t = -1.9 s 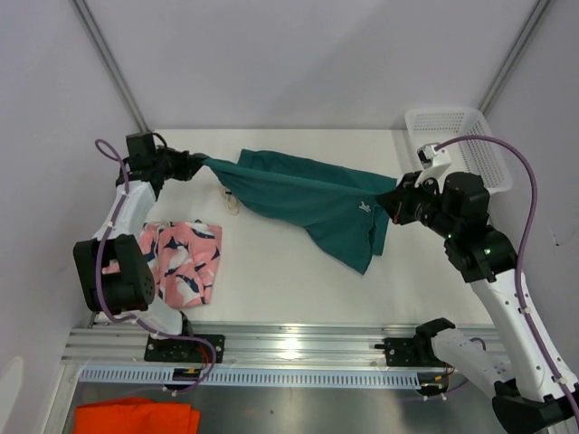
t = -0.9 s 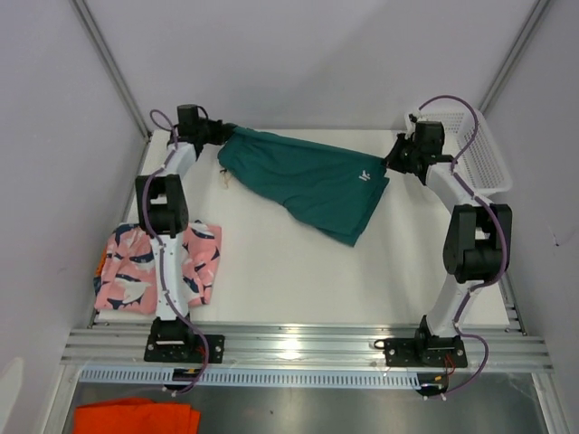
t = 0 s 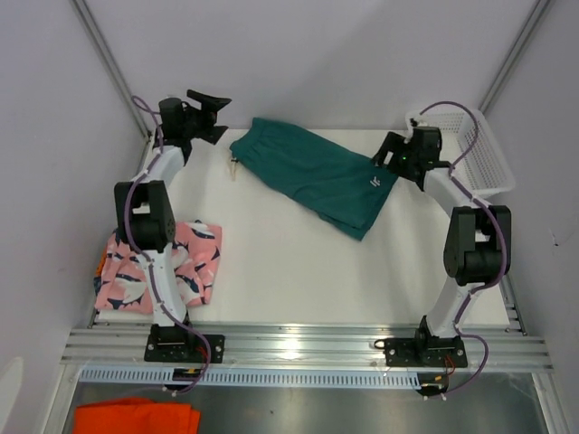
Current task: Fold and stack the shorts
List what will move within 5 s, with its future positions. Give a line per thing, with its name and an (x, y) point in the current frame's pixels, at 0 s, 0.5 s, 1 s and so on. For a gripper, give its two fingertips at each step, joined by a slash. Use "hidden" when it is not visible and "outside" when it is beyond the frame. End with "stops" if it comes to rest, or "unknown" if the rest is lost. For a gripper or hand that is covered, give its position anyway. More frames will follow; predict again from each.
teal drawstring shorts: (315, 174) (315, 174) (317, 182) (332, 205) (342, 219) (342, 219) (342, 219) (342, 219) (343, 222) (347, 233) (348, 241)
robot's left gripper: (228, 126)/(231, 101) (215, 170)/(226, 147) (220, 180)/(235, 159) (233, 197)/(251, 179) (240, 216)/(259, 199) (246, 229)/(263, 210) (259, 226)/(273, 206) (266, 224)/(277, 204) (272, 217)/(282, 196) (272, 209)/(282, 189) (275, 204)/(278, 199)
robot's right gripper: (372, 161)/(393, 169) (306, 172)/(324, 172) (309, 207)/(320, 205) (332, 253)/(345, 249) (336, 227)/(352, 224) (285, 197)/(294, 196) (286, 196)/(291, 198) (293, 199)/(294, 199) (297, 209)/(297, 209) stops

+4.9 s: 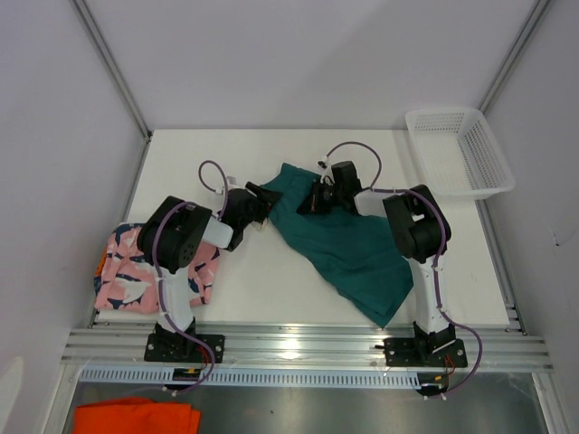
teal drawstring shorts: (349, 241) (347, 243) (346, 243) (345, 244) (342, 240) (338, 236) (334, 231) (338, 230) (343, 231) (347, 234) (351, 237)
robot's left gripper: (274, 205)/(281, 193) (275, 203)/(276, 201) (282, 209)/(284, 208) (276, 204)/(278, 203) (270, 196)/(272, 195) (275, 189)/(278, 190) (287, 199)/(290, 200) (292, 200)/(295, 201) (318, 209)/(320, 210) (350, 224)/(352, 226) (367, 235)/(368, 237)
robot's right gripper: (298, 212)/(298, 212) (299, 213)/(299, 213) (320, 214)/(324, 214) (345, 245)/(345, 245) (320, 232)/(320, 232) (307, 220)/(307, 220) (336, 206)/(336, 206) (377, 245)/(377, 245) stops

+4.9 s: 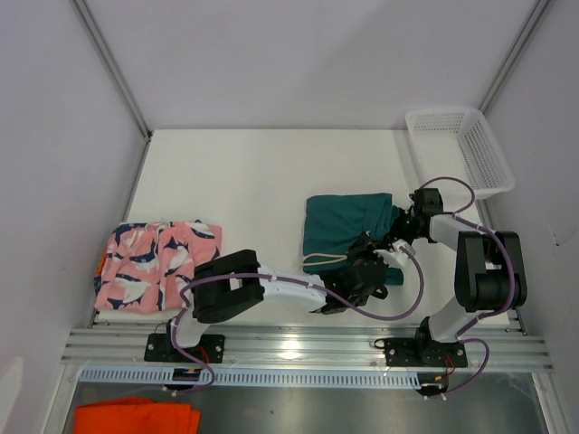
teal drawstring shorts: (351, 237) (351, 236) (349, 234) (328, 233) (327, 233) (327, 233) (327, 233) (331, 230) (335, 228) (336, 225) (328, 228)
robot's left gripper: (366, 234)/(368, 236) (368, 237)/(369, 239) (367, 231)/(379, 243) (343, 203)/(371, 223) (301, 200)/(330, 206) (271, 222)/(299, 220) (280, 211)/(302, 212) (291, 211)/(309, 213) (287, 212)/(307, 213) (286, 228)/(307, 230) (275, 205)/(299, 204)
robot's right gripper: (378, 242)/(378, 242) (379, 223)/(379, 223) (370, 206)/(370, 206) (363, 202)/(363, 202) (356, 196)/(366, 209) (361, 211)/(382, 222) (347, 248)/(370, 265) (339, 256)/(357, 277) (352, 257)/(352, 257) (366, 243)/(366, 243) (360, 244)/(361, 244)

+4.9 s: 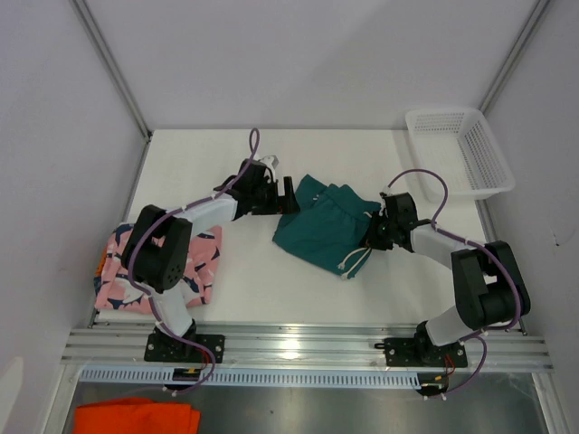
teal drawstring shorts: (328, 227) (324, 231) (322, 232) (321, 233) (320, 233) (320, 234) (320, 235) (317, 236) (311, 238) (273, 227) (210, 232)
robot's left gripper: (275, 211)/(300, 210) (283, 206)/(307, 205) (284, 218)/(308, 220) (277, 220)/(301, 220) (273, 217)/(295, 216) (288, 221)/(305, 218) (292, 222)/(307, 220) (289, 225)/(304, 223) (297, 230)/(297, 230) (273, 207)/(273, 207) (179, 209)/(179, 209)
robot's right gripper: (361, 244)/(361, 244) (358, 246)/(359, 246) (357, 246)/(357, 247) (356, 246)/(357, 246) (356, 246)/(356, 247) (355, 247)/(355, 247) (354, 248)/(354, 248) (353, 247)/(354, 247) (347, 246)/(347, 246) (309, 235)/(309, 235) (224, 231)/(224, 231)

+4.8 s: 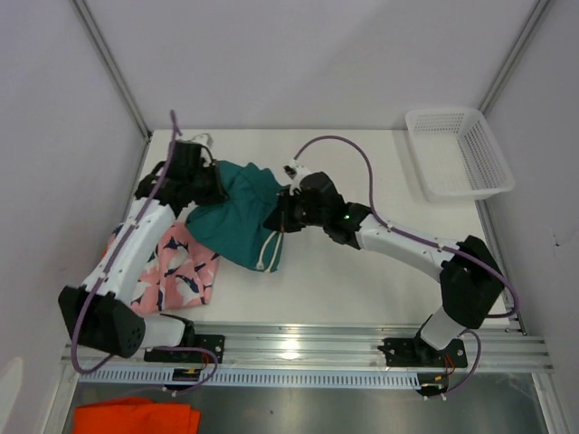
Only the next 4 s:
teal drawstring shorts: (239, 215) (182, 249) (165, 255) (158, 259) (160, 260) (162, 262) (162, 263) (160, 263) (157, 262)
robot's left gripper: (230, 197)/(230, 197) (154, 237)/(154, 237) (126, 248)/(126, 248) (122, 249)/(122, 249) (108, 267)/(130, 241) (104, 255)/(127, 227) (139, 226)/(165, 205) (211, 218)/(239, 214) (240, 244)/(268, 247)
robot's right gripper: (265, 224)/(265, 224) (207, 249)/(207, 249) (184, 255)/(184, 255) (179, 259)/(179, 259) (179, 260)/(180, 260) (181, 265)/(201, 259) (236, 235)/(258, 233) (309, 229)/(333, 226) (366, 233)/(396, 233)

